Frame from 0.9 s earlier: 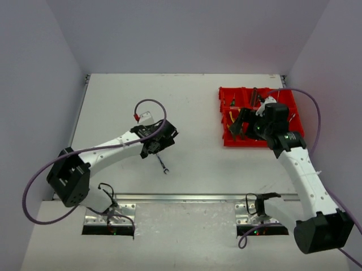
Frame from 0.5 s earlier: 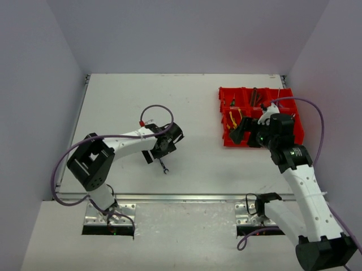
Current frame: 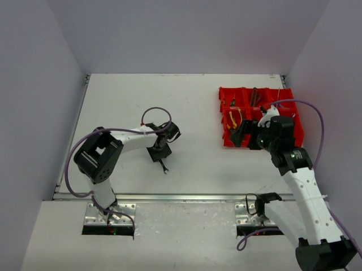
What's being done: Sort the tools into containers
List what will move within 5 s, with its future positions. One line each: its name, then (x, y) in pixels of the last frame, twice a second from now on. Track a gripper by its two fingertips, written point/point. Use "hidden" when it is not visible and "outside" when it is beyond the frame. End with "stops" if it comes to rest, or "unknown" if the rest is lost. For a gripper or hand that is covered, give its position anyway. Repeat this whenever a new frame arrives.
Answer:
small silver wrench: (161, 160) (161, 160) (180, 161) (198, 164) (220, 148) (258, 133) (288, 123) stops
robot's left gripper: (158, 160)/(164, 158) (160, 159)/(161, 159) (187, 158)/(187, 158) (200, 163)/(201, 163) (189, 156)/(205, 159) (151, 144)/(171, 146) (147, 147)/(166, 153) (148, 148)/(167, 155) (148, 148)/(167, 154) (127, 141)/(150, 138) (103, 125)/(125, 117)
robot's right gripper: (231, 137)/(248, 138) (222, 143)/(237, 142) (206, 149)/(215, 151) (200, 153)/(201, 153) (207, 147)/(207, 147) (284, 108)/(284, 109) (299, 109)/(299, 109) (298, 110)/(299, 110) (288, 105)/(303, 114) (256, 102)/(275, 109) (253, 127)/(275, 129)

